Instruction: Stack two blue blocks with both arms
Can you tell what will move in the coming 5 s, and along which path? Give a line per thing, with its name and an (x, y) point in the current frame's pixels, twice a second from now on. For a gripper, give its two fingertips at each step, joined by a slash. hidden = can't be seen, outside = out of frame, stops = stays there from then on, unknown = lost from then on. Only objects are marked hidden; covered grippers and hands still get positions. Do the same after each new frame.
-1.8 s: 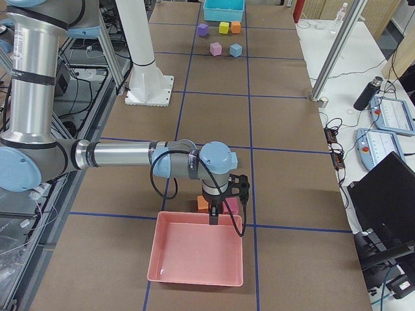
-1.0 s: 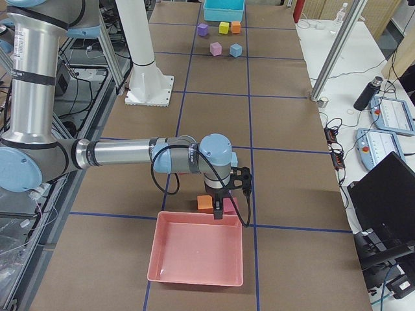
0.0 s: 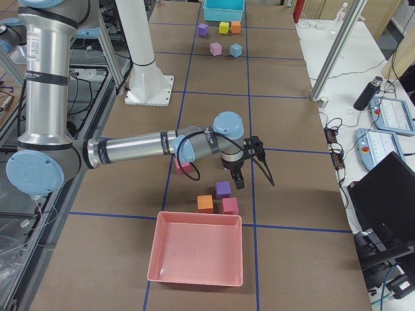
light blue block: hidden hidden (230, 161) (230, 161) (230, 147) (231, 129) (232, 111) (228, 103) (224, 95) (222, 89) (223, 89)
robot's right gripper: (235, 154)/(242, 172) (237, 140)/(242, 155) (235, 148)/(240, 163) (232, 150)/(237, 164) (229, 155)/(233, 165) (231, 142)/(234, 151) (232, 107)/(233, 115) (227, 89)/(227, 95) (223, 87)/(223, 92) stops

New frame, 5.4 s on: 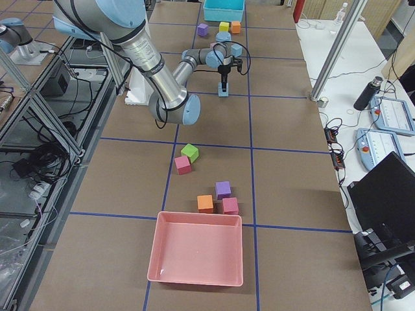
robot's left gripper: outside outside (251, 5)/(246, 10) (248, 21)/(243, 26) (245, 33)/(239, 39) (242, 43)/(235, 48) (240, 46)/(233, 52) (239, 47)/(232, 52) (238, 49)/(232, 54) (236, 51)/(232, 53) (236, 52)/(234, 55)
robot's right gripper: (225, 83)/(225, 90) (235, 76)/(234, 87) (246, 92)/(246, 105) (253, 135)/(258, 152) (225, 192)/(229, 214) (214, 203)/(217, 226) stops

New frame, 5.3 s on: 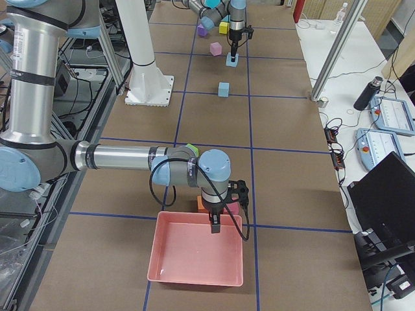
light blue block: (232, 60) (224, 70) (222, 75) (223, 77) (224, 78) stops
robot's left gripper: (232, 59)/(231, 63) (224, 68)/(224, 73) (220, 79)/(220, 84) (222, 78)/(221, 84) (225, 77)/(224, 82) (225, 78)/(224, 83) (225, 80)/(225, 86) (226, 78)/(226, 86) (233, 61)/(232, 69) (246, 33)/(242, 40) (250, 6)/(245, 12)

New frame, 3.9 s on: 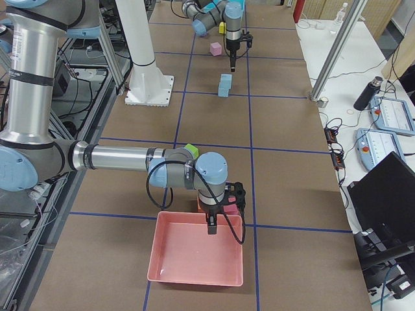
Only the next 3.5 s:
robot's left gripper: (231, 64)/(231, 72) (244, 37)/(240, 44) (250, 9)/(245, 15) (239, 0)/(235, 6) stops

